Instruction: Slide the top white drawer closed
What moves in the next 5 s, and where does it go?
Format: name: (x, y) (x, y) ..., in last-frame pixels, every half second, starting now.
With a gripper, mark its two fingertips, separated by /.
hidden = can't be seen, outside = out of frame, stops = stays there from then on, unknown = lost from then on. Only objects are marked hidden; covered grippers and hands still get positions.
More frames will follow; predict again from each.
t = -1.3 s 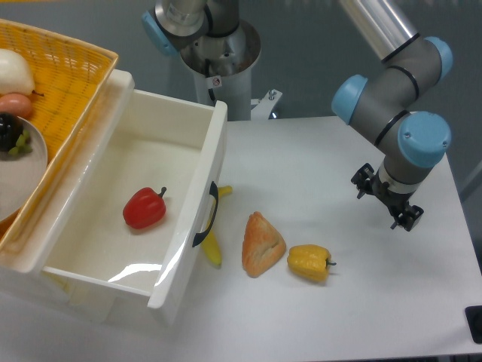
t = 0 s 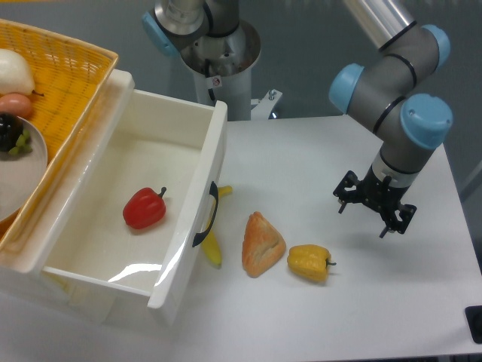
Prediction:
white drawer with black handle: (137, 201) (137, 201) (137, 201) (137, 201) (137, 201) (137, 201) (136, 200) (133, 199) (124, 197) (116, 195) (107, 193)
red bell pepper: (145, 209) (145, 209) (145, 209) (145, 209) (145, 209) (145, 209) (144, 209) (140, 207) (132, 205) (125, 203) (117, 200)
gripper: (381, 233)/(344, 211) (354, 227)/(313, 213) (278, 232)/(262, 227) (256, 229)/(256, 229) (231, 228)/(231, 228) (223, 221)/(223, 221) (216, 219)/(216, 219) (211, 216)/(211, 216) (204, 213)/(204, 213) (196, 210)/(196, 210) (186, 208)/(186, 208)

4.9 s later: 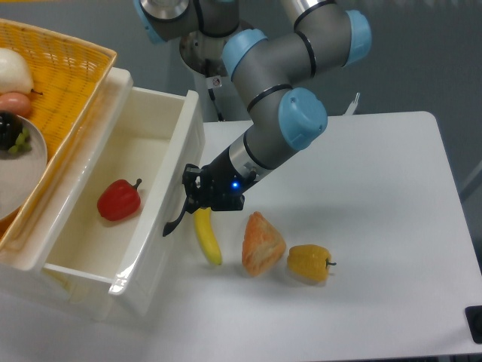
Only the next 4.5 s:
white drawer with black handle: (110, 193) (99, 191) (88, 189) (76, 187) (67, 185) (61, 184) (57, 184) stops
red bell pepper: (119, 201) (109, 199) (98, 197) (87, 195) (78, 193) hidden hidden hidden hidden hidden
gripper: (190, 208)/(190, 208) (177, 206)/(177, 206) (167, 206)/(167, 206) (152, 205)/(152, 205) (143, 204)/(143, 204) (136, 204)/(136, 204) (130, 206)/(130, 206) (126, 208)/(126, 208) (177, 225)/(138, 198) (271, 228)/(231, 205)

